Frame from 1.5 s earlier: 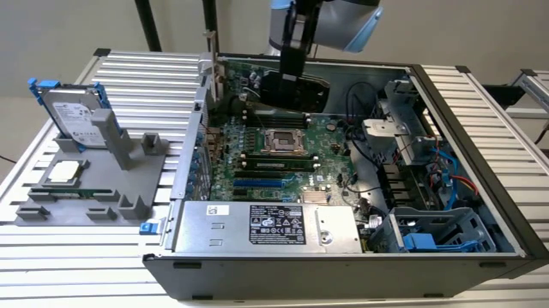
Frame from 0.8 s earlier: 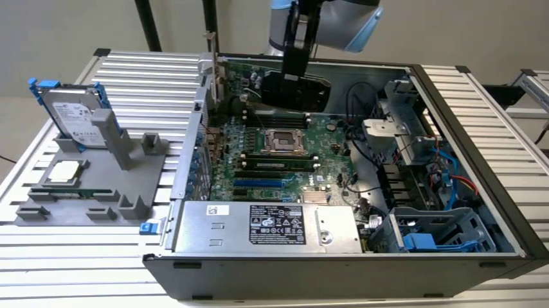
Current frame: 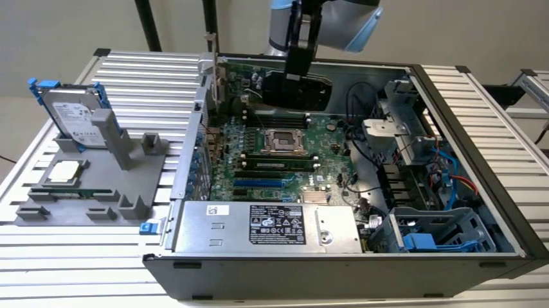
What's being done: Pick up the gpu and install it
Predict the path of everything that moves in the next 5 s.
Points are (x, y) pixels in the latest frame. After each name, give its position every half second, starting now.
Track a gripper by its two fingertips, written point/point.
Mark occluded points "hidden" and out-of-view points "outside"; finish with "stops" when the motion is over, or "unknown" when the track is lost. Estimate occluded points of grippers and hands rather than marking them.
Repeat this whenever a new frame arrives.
graphics card with black cooler: (272, 83) (273, 84) (274, 84) (274, 85) (274, 86) (274, 88) (274, 91) (275, 93) (277, 95) stops
gripper: (291, 87)/(291, 87) (292, 87)/(292, 87) (293, 87)/(293, 87) (294, 87)/(294, 87) (294, 87)/(294, 87) (293, 90)/(293, 90) (293, 93)/(293, 93) (293, 96)/(293, 96) (294, 97)/(294, 97) (297, 98)/(297, 98) (299, 100)/(299, 100)

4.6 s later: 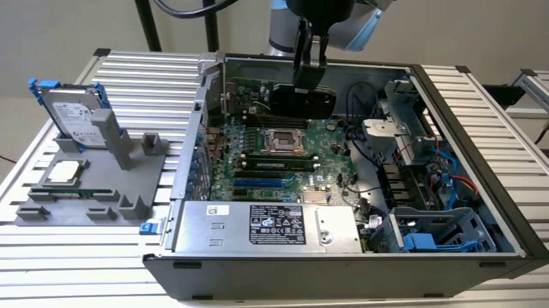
graphics card with black cooler: (280, 97) (281, 98) (282, 99) (282, 100) (283, 100) (284, 100) (286, 102) (289, 103) (292, 105) stops
gripper: (297, 99)/(297, 99) (299, 100)/(299, 100) (301, 102)/(301, 102) (301, 102)/(301, 102) (301, 102)/(301, 102) (301, 102)/(301, 102) (304, 103)/(304, 103) (307, 104)/(307, 104) (309, 106)/(309, 106) (309, 109)/(309, 109) (309, 111)/(309, 111)

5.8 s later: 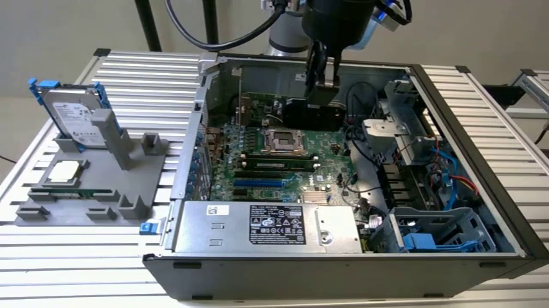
graphics card with black cooler: (292, 110) (291, 112) (291, 114) (291, 116) (291, 118) (290, 120) (290, 122) (290, 123) stops
gripper: (309, 112)/(309, 112) (309, 113)/(309, 113) (309, 115)/(309, 115) (308, 118)/(308, 118) (307, 120)/(307, 120) (306, 122)/(306, 122) (306, 123)/(306, 123) (306, 124)/(306, 124) (306, 126)/(306, 126) stops

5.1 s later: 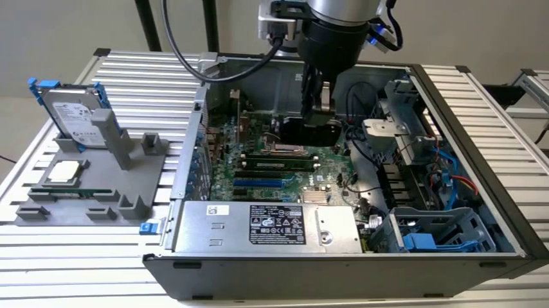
graphics card with black cooler: (289, 127) (289, 130) (288, 133) (288, 136) (288, 138) (288, 140) (287, 142) (287, 143) (286, 144) (285, 146) (284, 148)
gripper: (306, 129)/(306, 129) (306, 131)/(306, 131) (306, 134)/(306, 134) (306, 136)/(306, 136) (306, 138)/(306, 138) (305, 140)/(305, 140) (305, 142)/(305, 142) (304, 144)/(304, 144) (303, 146)/(303, 146) stops

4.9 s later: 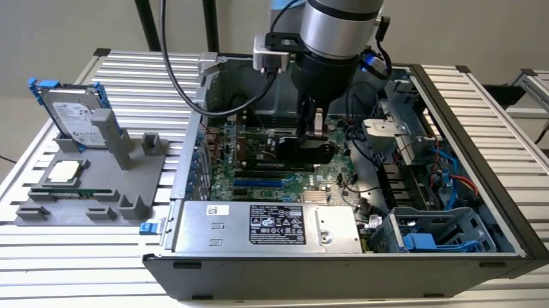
graphics card with black cooler: (284, 148) (282, 150) (280, 151) (278, 153) (277, 155) (275, 156) stops
gripper: (301, 148)/(301, 148) (299, 150)/(299, 150) (297, 152)/(297, 152) (295, 153)/(295, 153) (294, 155)/(294, 155) (292, 156)/(292, 156) (291, 157)/(291, 157) stops

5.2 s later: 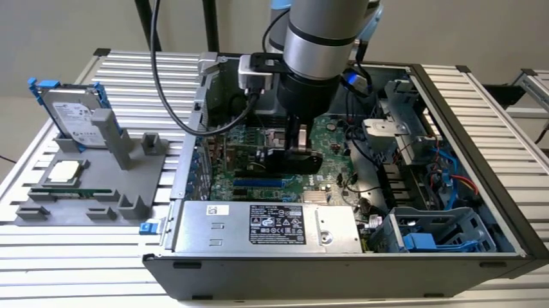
graphics card with black cooler: (273, 159) (271, 160) (269, 161) (266, 162) (264, 164) (262, 165) (260, 166) (258, 168) stops
gripper: (289, 160)/(289, 160) (288, 161)/(288, 161) (286, 162)/(286, 162) (283, 163)/(283, 163) (281, 165)/(281, 165) (278, 167)/(278, 167) (276, 168)/(276, 168) (273, 170)/(273, 170) stops

